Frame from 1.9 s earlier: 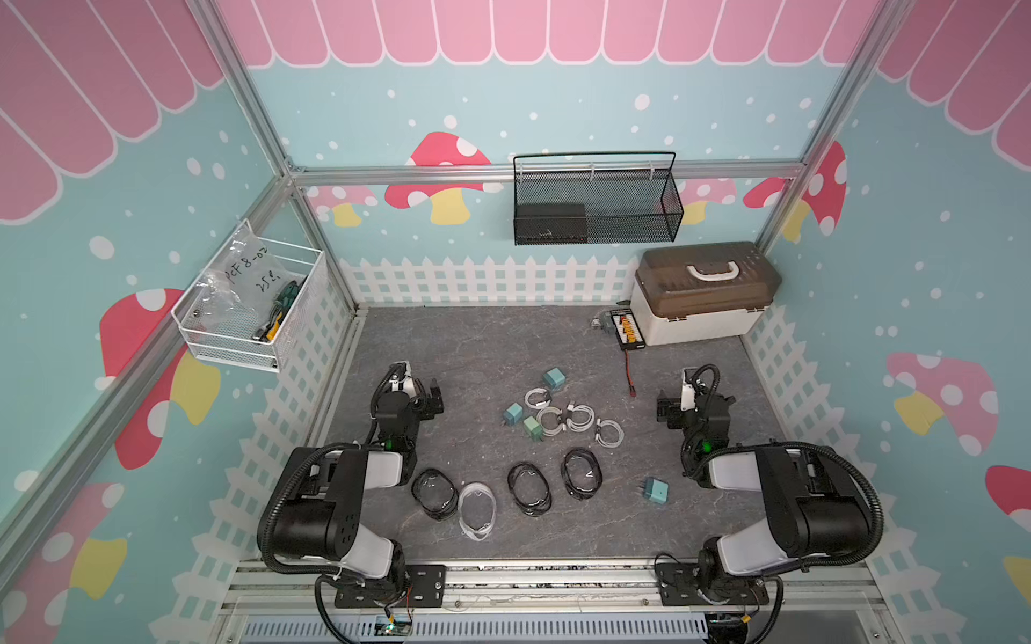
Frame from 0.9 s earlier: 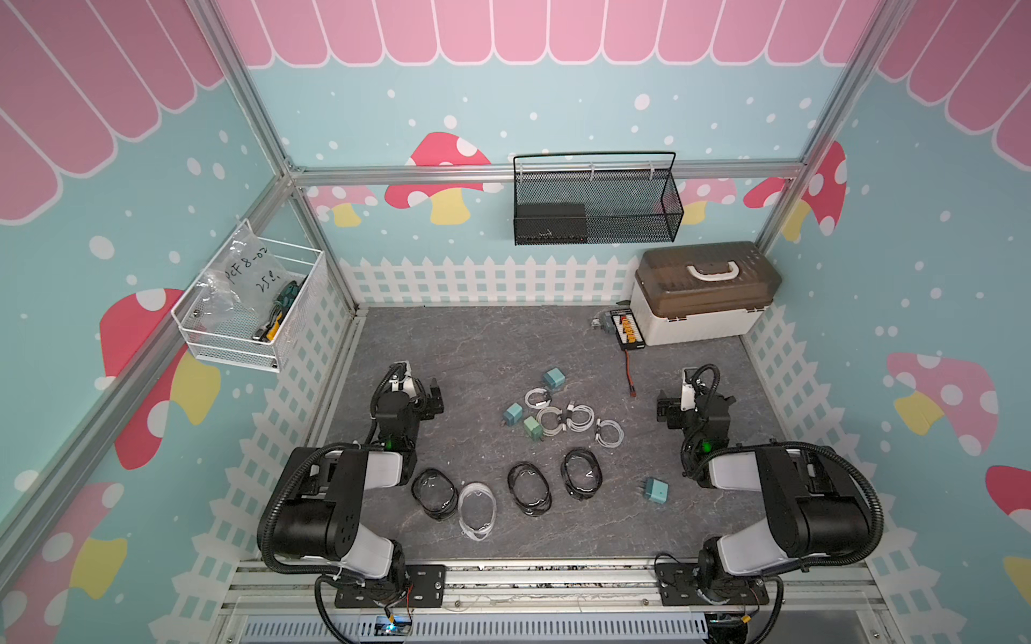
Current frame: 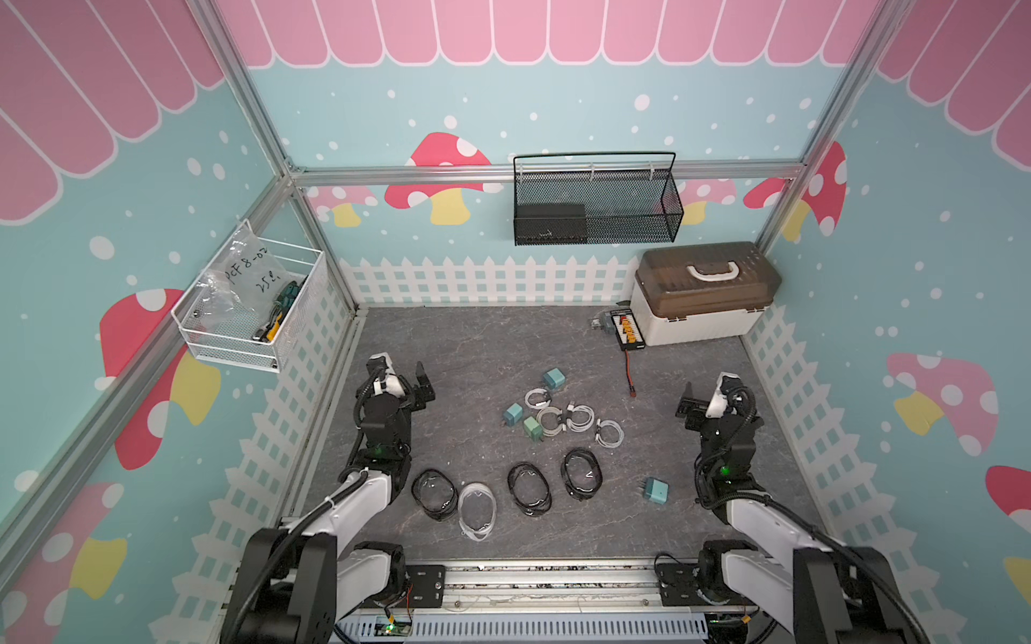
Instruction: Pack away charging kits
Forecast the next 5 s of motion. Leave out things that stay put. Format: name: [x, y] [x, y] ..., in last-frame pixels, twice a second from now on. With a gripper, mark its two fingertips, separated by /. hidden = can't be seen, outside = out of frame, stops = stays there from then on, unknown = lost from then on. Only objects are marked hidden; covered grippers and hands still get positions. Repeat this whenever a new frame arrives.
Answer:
robot's left gripper: [377, 373]/[419, 363] [392, 386]/[423, 367] [395, 400]/[421, 378] [491, 433]/[525, 430] [527, 443]/[564, 445] [578, 461]/[610, 469] [578, 462]/[606, 472] [580, 459]/[605, 469] [585, 464]/[594, 467] [585, 461]/[585, 461] [571, 458]/[572, 458]
robot's right gripper: [690, 384]/[735, 393] [673, 379]/[708, 382] [664, 374]/[694, 387] [644, 399]/[671, 410] [648, 412]/[673, 422] [656, 413]/[679, 423] [663, 420]/[686, 431] [664, 421]/[687, 432] [659, 421]/[681, 431] [635, 426]/[652, 433] [612, 427]/[627, 431]

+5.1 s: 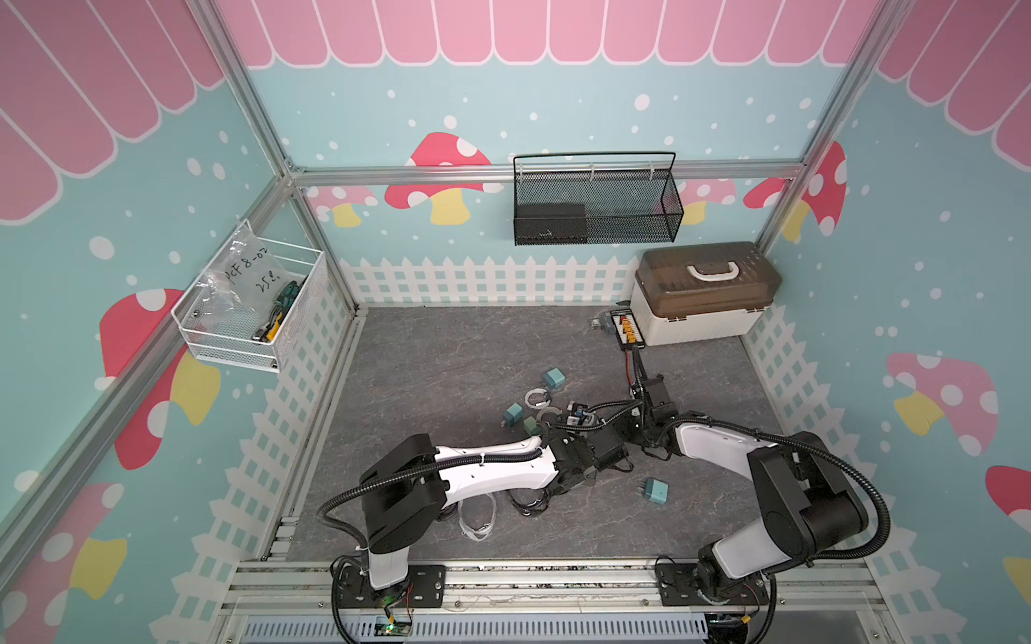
robot's left gripper: [572, 458]/[572, 458] [571, 455]/[572, 455] [574, 452]/[575, 452] [583, 445]/[583, 445] [587, 433]/[587, 433] [592, 440]/[592, 440] [606, 449]/[606, 449] [605, 451]/[605, 451] [603, 449]/[603, 449] [596, 450]/[596, 450] [591, 449]/[591, 449]
robot's right gripper: [612, 427]/[626, 430] [615, 428]/[621, 428] [624, 435]/[625, 435] [619, 433]/[619, 433] [610, 445]/[611, 445] [614, 450]/[615, 450] [616, 451]/[617, 451] [608, 450]/[609, 450] [603, 448]/[607, 449] [606, 443]/[618, 443] [622, 460]/[654, 462]

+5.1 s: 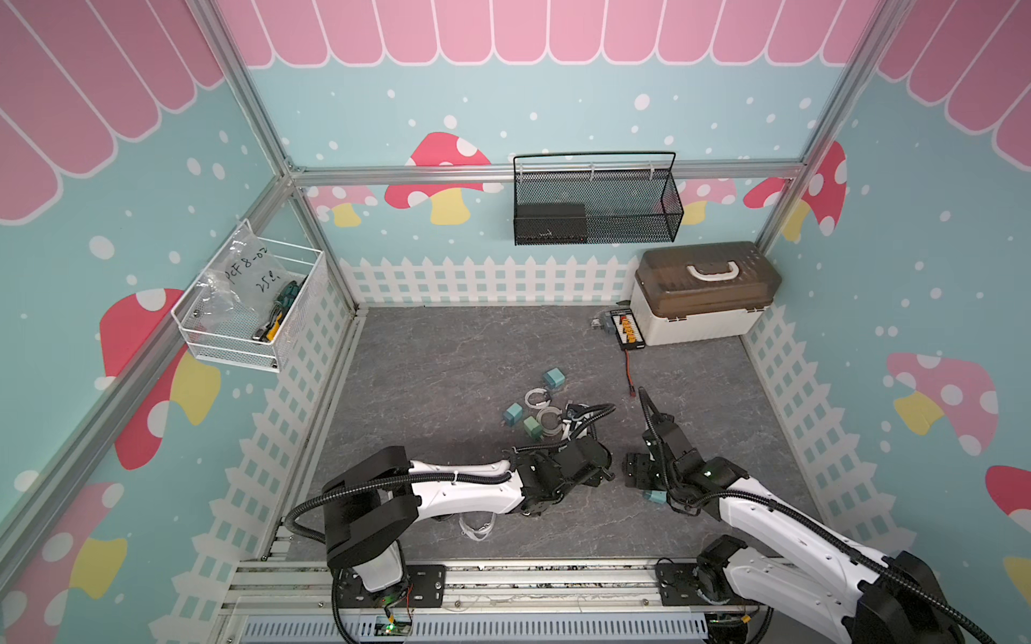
teal charger block: [656, 489] [653, 500] [647, 506] [644, 507] hidden hidden hidden [607, 469] stops
robot's right gripper: [623, 467]/[657, 469] [621, 482]/[653, 484] [623, 494]/[649, 496] [624, 504]/[650, 504] [633, 504]/[647, 504] [612, 466]/[625, 467] [604, 460]/[617, 460] [603, 461]/[616, 462] [603, 463]/[616, 465] [599, 463]/[612, 466] [596, 457]/[608, 460]

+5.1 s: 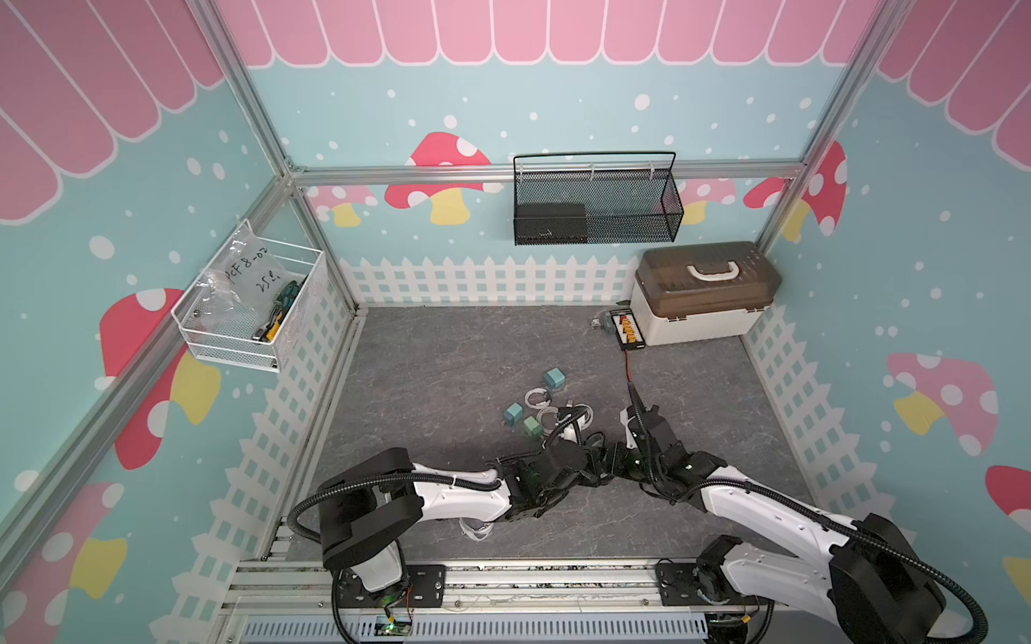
robot's left gripper: [604, 451]/[604, 451] [604, 449]/[604, 449] [604, 453]/[604, 453] [592, 446]/[620, 448] [577, 446]/[609, 449] [575, 454]/[606, 456] [577, 455]/[606, 457] [587, 461]/[614, 462] [595, 461]/[620, 461] [603, 458]/[626, 457] [608, 455]/[628, 454]
robot's right gripper: [596, 456]/[608, 459] [596, 455]/[615, 460] [611, 451]/[627, 456] [616, 443]/[637, 449] [611, 462]/[623, 465] [619, 472]/[623, 473] stops

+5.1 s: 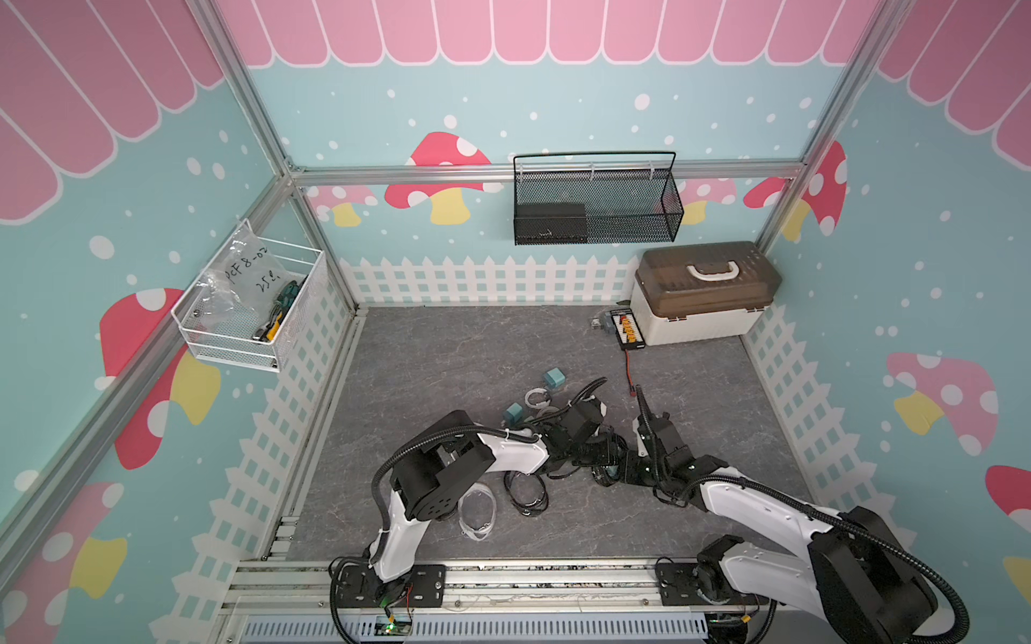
teal charger block: [611, 469] [611, 469] [609, 468] [602, 437] [585, 381] [570, 357] [572, 364] [576, 374] [565, 365] [560, 362] [557, 360]
black coiled cable in clear bag: [609, 460] [609, 460] [607, 460] [598, 433] [582, 380] [568, 354] [571, 360] [578, 370] [567, 359] [562, 356] [560, 352]
robot's left gripper: [609, 455]/[628, 454] [613, 456]/[625, 456] [614, 456]/[624, 456] [604, 441]/[614, 439] [586, 365]/[594, 365] [567, 324]/[576, 329] [582, 337]/[592, 347] [590, 346]/[600, 360] [575, 333]/[587, 344] [572, 331]/[584, 342] [568, 328]/[581, 338]
robot's right gripper: [621, 466]/[622, 466] [621, 465]/[622, 465] [621, 464]/[622, 464] [618, 428]/[643, 432] [628, 409]/[642, 405] [568, 407]/[577, 397] [562, 402]/[568, 389] [567, 399]/[572, 385] [563, 398]/[568, 385] [558, 391]/[562, 381] [554, 385]/[556, 380]

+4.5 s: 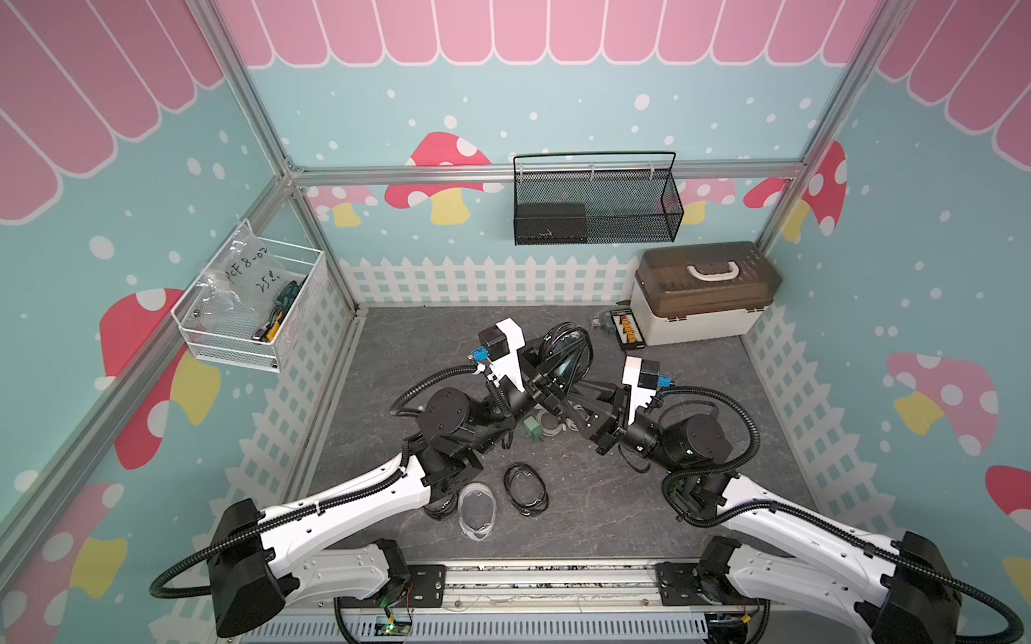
teal charger block: [561, 362] [557, 361] [554, 358] [553, 357] [546, 358] [527, 362] [520, 361] [527, 350] stops
black coiled cable in clear bag: [562, 356] [561, 353] [557, 350] [556, 349] [548, 350] [527, 355] [521, 355] [527, 345] [526, 342] stops
robot's left gripper: [572, 332]/[584, 342] [568, 329]/[581, 339] [562, 325]/[575, 334] [561, 325]/[574, 334] [559, 329]/[571, 337] [521, 329]/[529, 334] [525, 334]/[532, 341] [532, 318]/[540, 327] [531, 317]/[538, 326] stops
robot's right gripper: [559, 393]/[563, 382] [554, 384]/[556, 380] [554, 387]/[558, 378] [552, 378]/[554, 373] [551, 378]/[552, 377] [581, 377]/[582, 376] [544, 399]/[548, 391] [523, 388]/[528, 378] [520, 380]/[525, 371] [520, 376]/[528, 365] [518, 377]/[522, 372]

